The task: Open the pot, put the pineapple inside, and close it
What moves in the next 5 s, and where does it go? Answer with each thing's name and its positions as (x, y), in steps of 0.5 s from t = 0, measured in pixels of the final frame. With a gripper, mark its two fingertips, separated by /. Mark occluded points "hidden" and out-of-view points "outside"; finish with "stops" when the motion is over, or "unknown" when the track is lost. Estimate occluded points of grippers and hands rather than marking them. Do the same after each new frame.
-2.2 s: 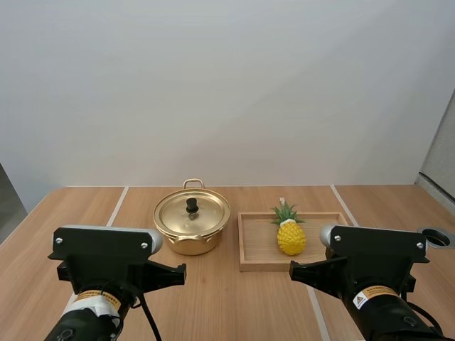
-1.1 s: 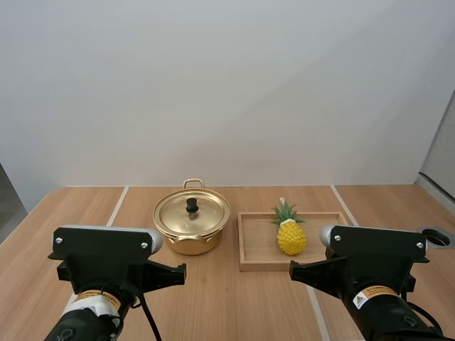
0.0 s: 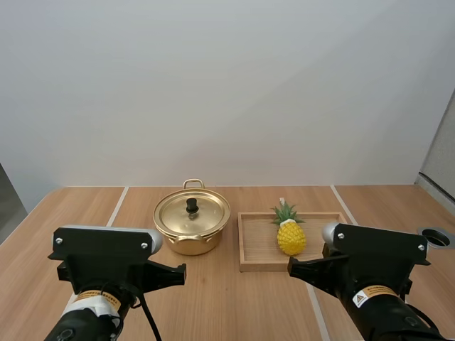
robot's left gripper: (143, 241)/(143, 241) (143, 241)/(143, 241) (143, 241)/(143, 241) (122, 241)/(164, 242) (121, 237)/(165, 238) (98, 146)/(155, 163) (70, 118)/(136, 137) (88, 166)/(145, 178) (127, 172)/(176, 186) (127, 153)/(175, 171) (135, 158)/(175, 179)
robot's right gripper: (330, 251)/(330, 251) (330, 247)/(330, 247) (330, 248)/(330, 248) (309, 252)/(349, 255) (306, 247)/(347, 253) (317, 226)/(363, 223) (313, 198)/(359, 180) (348, 170)/(406, 162) (316, 183)/(363, 183) (327, 173)/(375, 171) (329, 171)/(377, 168)

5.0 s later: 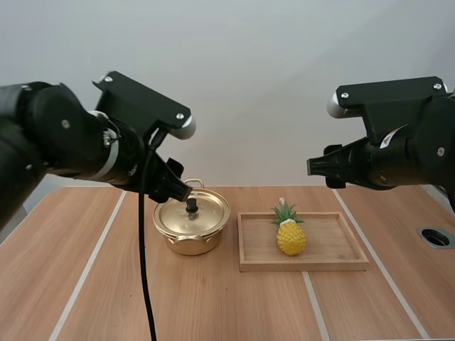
gold pot lid with black knob: (192, 212) (192, 212) (192, 212) (192, 212) (192, 209) (191, 205) (185, 115) (178, 26) hidden hidden hidden
robot's left gripper: (135, 158)/(175, 179) (175, 194)/(200, 211) (192, 182)/(215, 194) (183, 199)/(204, 212) (183, 203)/(203, 216) (190, 204)/(197, 209) (184, 121)/(194, 126) outside outside outside outside
robot's right gripper: (329, 171)/(377, 168) (329, 177)/(377, 175) (331, 178)/(379, 174) (331, 178)/(379, 174) (331, 178)/(379, 174) (331, 178)/(379, 174) (309, 182)/(353, 180) (288, 215)/(324, 213) (286, 224)/(319, 221) (275, 229)/(304, 226) (273, 239)/(302, 235)

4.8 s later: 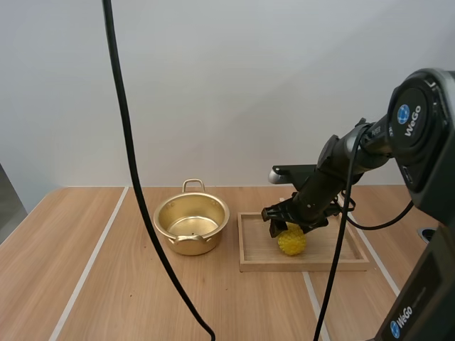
yellow toy pineapple: (290, 231) (291, 230) (293, 202) (300, 132) (307, 62) (294, 43) (254, 99) (213, 156) (191, 194) (195, 204) (199, 214)
robot's right gripper: (273, 235)/(302, 232) (275, 233)/(299, 232) (262, 209)/(285, 210) (224, 140)/(243, 143) (222, 115)/(241, 118) outside (249, 62)/(275, 63) (184, 154)/(204, 153) (182, 208)/(200, 203) (189, 222)/(206, 216) (190, 225)/(207, 219)

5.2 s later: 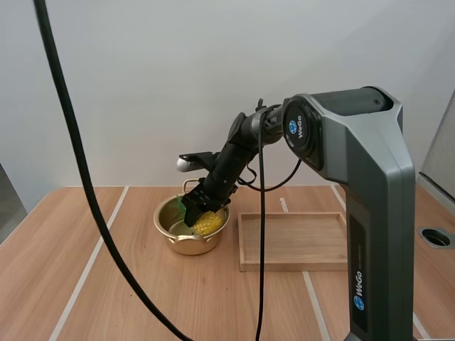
gold pot lid with black knob: hidden hidden (129, 0) (165, 67) (181, 138) (188, 185) (190, 206) (191, 212) stops
robot's left gripper: outside outside outside (160, 47)/(174, 55) (177, 130)/(187, 137) (186, 184)/(194, 190) (189, 198)/(197, 203) (189, 205)/(196, 210) (188, 204)/(195, 209) (179, 184)/(197, 200) outside/(178, 10)
robot's right gripper: (189, 223)/(207, 217) (190, 179)/(210, 167) (224, 85)/(255, 74) (300, 8)/outside (337, 12)/outside (348, 11)/outside (349, 14)/outside (349, 16)/outside (349, 16)/outside (347, 17)/outside (347, 12)/outside

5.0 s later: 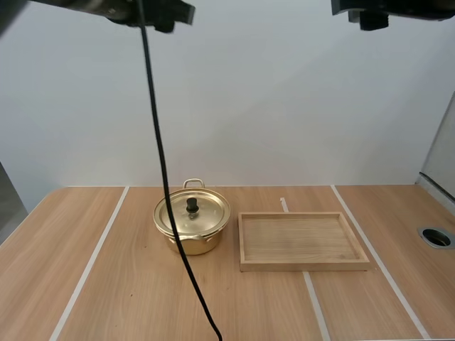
robot's left gripper: outside/(178, 10) outside (32, 89)/(115, 97) (103, 207)/(152, 208) (112, 248)/(157, 245) (112, 248)/(156, 244) (112, 248)/(156, 244) (114, 248)/(155, 244) (124, 247)/(143, 245) (129, 245)/(134, 244) (131, 244)/(131, 244)
robot's right gripper: (347, 12)/outside outside (375, 97)/(441, 100) (320, 228)/(362, 227) (317, 249)/(358, 253) (325, 249)/(367, 248) (343, 249)/(343, 249) stops

